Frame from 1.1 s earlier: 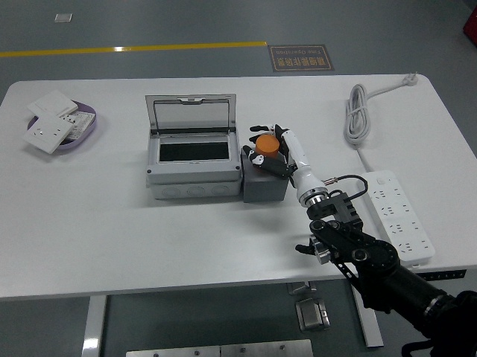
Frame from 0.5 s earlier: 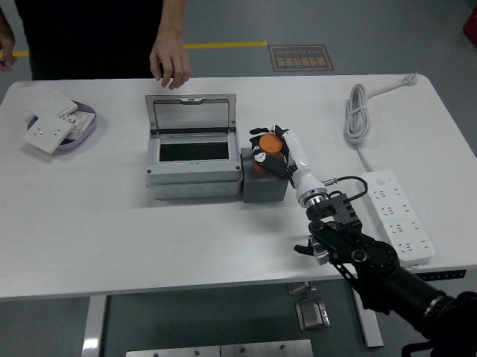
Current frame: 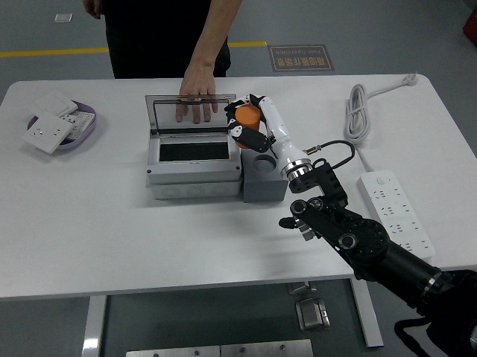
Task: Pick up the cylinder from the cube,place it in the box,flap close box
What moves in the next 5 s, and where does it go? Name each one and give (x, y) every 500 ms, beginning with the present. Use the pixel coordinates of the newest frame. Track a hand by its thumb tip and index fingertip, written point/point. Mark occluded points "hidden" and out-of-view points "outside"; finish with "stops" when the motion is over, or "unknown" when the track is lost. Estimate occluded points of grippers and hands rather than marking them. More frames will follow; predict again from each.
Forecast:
orange cylinder: (247, 125) (211, 118) (215, 126) (216, 133) (215, 138) (209, 148) (212, 152) hidden hidden hidden hidden
grey box with clear flap: (194, 150) (195, 152) (195, 152) (195, 152) (195, 152) (195, 152) (195, 152) (195, 152) (195, 152) (195, 154) (195, 161)
white and black robot hand: (232, 124)/(226, 109) (195, 126)/(186, 115) (207, 139)/(198, 125) (208, 145)/(199, 134) (206, 150)/(198, 139) (201, 151)/(192, 122) (176, 156)/(165, 118) (162, 134)/(158, 93) (186, 108)/(194, 72) (191, 130)/(191, 93) (167, 154)/(161, 115)
human hand on the right: (185, 114)/(179, 121) (185, 112)/(179, 123) (185, 114)/(179, 123) (185, 114)/(179, 123) (185, 114)/(179, 123) (185, 114)/(179, 123) (190, 106)/(195, 113) (210, 143)/(216, 153) (242, 119)/(241, 125) (185, 111)/(187, 122) (184, 104)/(186, 113)
human hand on the left: (98, 14)/(99, 19) (107, 40)/(105, 47) (112, 40)/(113, 46) (113, 40)/(114, 47) (116, 39)/(117, 45) (117, 38)/(118, 44) (119, 33)/(120, 40) (126, 24)/(126, 31) (124, 31)/(126, 38) (115, 40)/(116, 47) (120, 38)/(121, 44)

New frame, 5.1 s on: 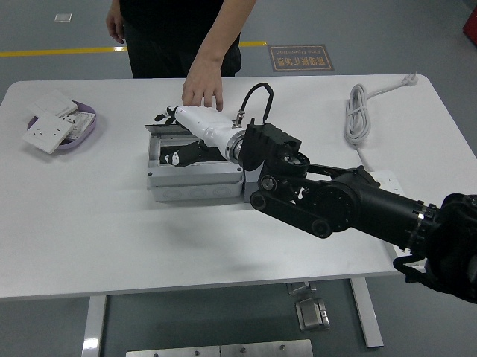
white and black robot hand: (162, 158)/(155, 119) (165, 161)/(160, 123) (179, 163)/(174, 127) (180, 163)/(174, 127) (176, 166)/(170, 129) (170, 173)/(164, 135) (186, 160)/(183, 123) (251, 112)/(258, 78) (350, 82)/(366, 57) (420, 73)/(437, 58) (460, 68)/(475, 61)
human hand on the right: (184, 103)/(186, 112) (178, 102)/(183, 115) (148, 114)/(169, 124) (134, 115)/(160, 129) (127, 115)/(157, 132) (123, 116)/(157, 133) (121, 117)/(157, 133) outside outside outside outside
human hand on the left: (121, 37)/(122, 43) (86, 30)/(89, 37) outside outside outside outside outside outside outside outside outside

